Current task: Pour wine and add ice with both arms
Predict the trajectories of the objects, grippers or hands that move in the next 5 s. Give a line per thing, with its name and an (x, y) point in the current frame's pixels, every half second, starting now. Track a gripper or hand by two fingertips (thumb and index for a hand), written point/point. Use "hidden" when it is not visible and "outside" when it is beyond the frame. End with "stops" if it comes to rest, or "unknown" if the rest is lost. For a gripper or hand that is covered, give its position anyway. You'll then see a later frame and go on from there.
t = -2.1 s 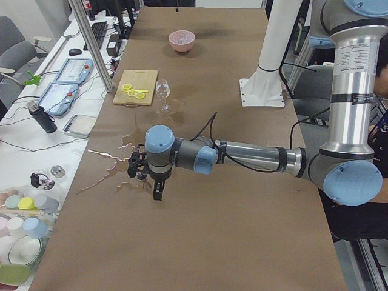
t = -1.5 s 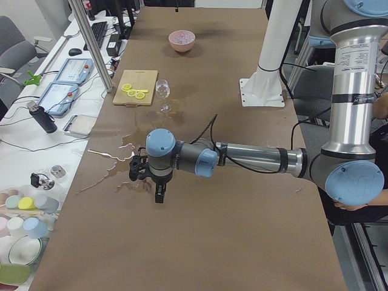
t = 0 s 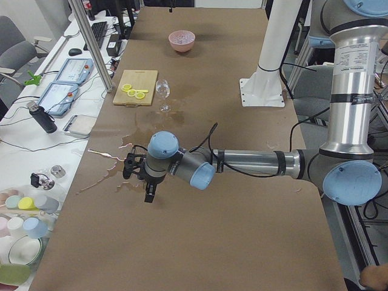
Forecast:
robot's left gripper: (148, 199)/(152, 178) (140, 208)/(143, 187) (137, 203)/(139, 181) (142, 196)/(143, 175) (145, 193)/(146, 173) (150, 187)/(152, 169) (152, 183)/(154, 166) (151, 188)/(153, 171) (150, 187)/(151, 170) (149, 186)/(150, 170) (152, 188)/(153, 173)
robot's right gripper: (171, 13)/(174, 9) (170, 18)/(173, 14) (170, 27)/(173, 22) (173, 35)/(175, 30) (180, 40)/(182, 35) (184, 44)/(186, 39) stops

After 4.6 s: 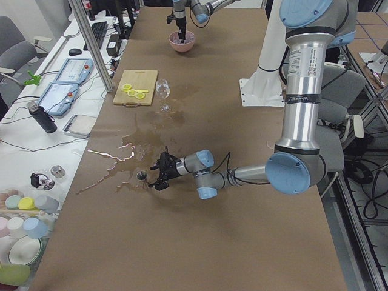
clear ice cube: hidden hidden hidden hidden hidden (177, 39) (175, 35) (172, 31) (169, 26) (166, 22) (166, 19)
robot's left gripper: (149, 186)/(151, 170) (152, 188)/(154, 173) (151, 189)/(153, 174) (150, 190)/(152, 174) (147, 189)/(148, 174) (144, 189)/(146, 175) (141, 189)/(142, 175) (139, 188)/(140, 177) (138, 189)/(140, 178) (138, 188)/(139, 178) (137, 185)/(138, 178)
robot's right gripper: (183, 43)/(185, 40) (183, 43)/(184, 41) (183, 43)/(184, 41) (183, 44)/(183, 43) (182, 44)/(182, 43) (179, 41)/(180, 40) (175, 36)/(176, 34) (171, 30)/(172, 29) (168, 26)/(169, 25) (166, 22)/(167, 21) (165, 19)/(165, 18)

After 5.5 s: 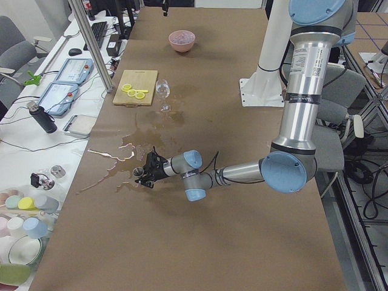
steel jigger: (140, 176) (137, 171) (134, 165) (132, 159) (129, 142) (127, 124) (134, 113) (144, 105) (152, 99) (154, 99) (155, 98)
hand on the left: outside outside outside (351, 150)/(353, 156) outside outside outside outside (318, 161)/(315, 168) stops
hand on the right: outside outside outside (333, 192)/(327, 198) (330, 201)/(326, 207) (325, 209)/(326, 216) (330, 199)/(332, 207) (339, 182)/(342, 190) (345, 167)/(349, 176) (347, 157)/(350, 165) (349, 147)/(351, 155)
robot's left gripper: (136, 182)/(137, 176) (135, 179)/(136, 174) (134, 174)/(134, 170) (129, 163)/(129, 159) (124, 145)/(125, 142) (122, 129)/(123, 126) (125, 119)/(126, 116) (140, 111)/(141, 109) (147, 102)/(148, 100) stops

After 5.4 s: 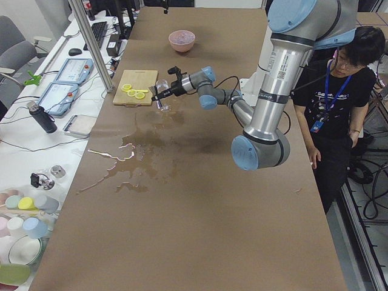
steel jigger: (156, 98) (158, 94) (159, 90) (158, 89) (157, 88) (156, 88) (157, 87) (157, 86) (158, 84) (160, 86) (163, 87)
hand on the left: (319, 160)/(315, 168) (319, 160)/(315, 169) (319, 161)/(314, 169) (318, 161)/(315, 168) (317, 160)/(317, 166) (324, 147)/(325, 158) (328, 155)/(329, 166) (333, 163)/(333, 175) (337, 171)/(337, 183) (334, 176)/(332, 188) (332, 181)/(327, 193)
hand on the right: (350, 139)/(352, 147) (348, 139)/(351, 148) (346, 139)/(351, 148) (357, 132)/(362, 139) (363, 129)/(367, 134) (335, 150)/(335, 157) (336, 157)/(337, 164) (338, 164)/(340, 171) (339, 171)/(342, 178) (336, 175)/(342, 183) (333, 179)/(341, 188)
robot's left gripper: (152, 100)/(154, 99) (155, 97)/(157, 96) (155, 93)/(157, 93) (154, 92)/(156, 92) (154, 91)/(155, 92) (152, 92)/(154, 93) (152, 91)/(153, 92) (151, 88)/(153, 89) (153, 87)/(154, 89) (158, 90)/(159, 92) (159, 91)/(160, 92)

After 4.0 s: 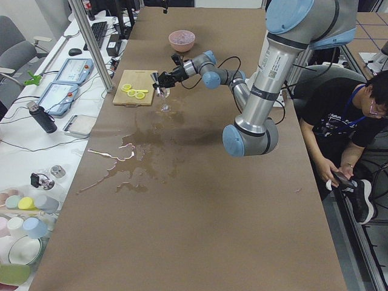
steel jigger: (158, 84) (160, 86) (163, 87) (163, 86) (164, 85) (164, 84) (163, 84) (160, 85) (157, 86) (151, 95) (141, 115)
clear ice cube: (165, 13) (165, 13) (165, 13) (165, 13) (165, 13) (165, 13) (165, 13) (164, 13) (164, 13) (162, 15) (157, 22)
hand on the left: (337, 171)/(337, 184) (334, 176)/(332, 188) (332, 181)/(327, 193) (330, 182)/(328, 192) (329, 182)/(329, 192) (328, 182)/(327, 191) (328, 182)/(326, 190) (329, 182)/(328, 191) (330, 182)/(330, 192) stops
hand on the right: (339, 171)/(343, 178) (336, 175)/(342, 183) (333, 179)/(341, 188) (334, 178)/(341, 188) (334, 178)/(341, 187) (335, 176)/(341, 186) (336, 175)/(341, 185) (336, 178)/(341, 188) (336, 181)/(342, 190) stops
robot's left gripper: (153, 88)/(154, 89) (158, 90)/(159, 92) (159, 91)/(160, 92) (159, 88)/(161, 90) (159, 88)/(161, 90) (159, 87)/(161, 89) (159, 86)/(161, 88) (158, 82)/(160, 84) (154, 85)/(156, 86) (149, 94)/(151, 95) (139, 114)/(141, 113)
robot's right gripper: (165, 14)/(166, 13) (165, 14)/(166, 13) (165, 14)/(166, 13) (165, 14)/(166, 13) (165, 14)/(166, 13) (165, 14)/(166, 13) (165, 14)/(166, 13) (165, 14)/(165, 13) (164, 14)/(165, 12) (163, 15)/(164, 13) (157, 19)/(158, 18)

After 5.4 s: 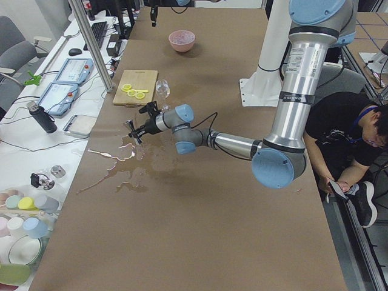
steel jigger: (133, 132) (132, 150) (132, 167) (132, 172) (132, 177) (132, 180) (133, 180) (134, 179) (135, 182) (136, 184) (138, 185)
clear ice cube: (154, 27) (158, 41) (162, 54) (161, 63) (161, 71) (160, 78) (159, 80) (159, 83) (159, 85) hidden hidden
robot's left gripper: (130, 136)/(132, 134) (130, 161)/(132, 158) (131, 174)/(133, 170) (129, 181)/(131, 177) (128, 185)/(130, 181) (132, 187)/(133, 183) (135, 187)/(137, 183) (136, 184)/(137, 180) (135, 188)/(136, 184) (138, 191)/(139, 187) (140, 191)/(141, 187)
robot's right gripper: (154, 27)/(154, 26) (155, 43)/(155, 41) (162, 55)/(162, 53) (168, 67)/(168, 65) (164, 73)/(163, 71) (160, 78)/(160, 75) (159, 83)/(158, 80) (159, 84)/(158, 81) (159, 85)/(159, 79) (157, 79)/(156, 70) (151, 62)/(151, 55)

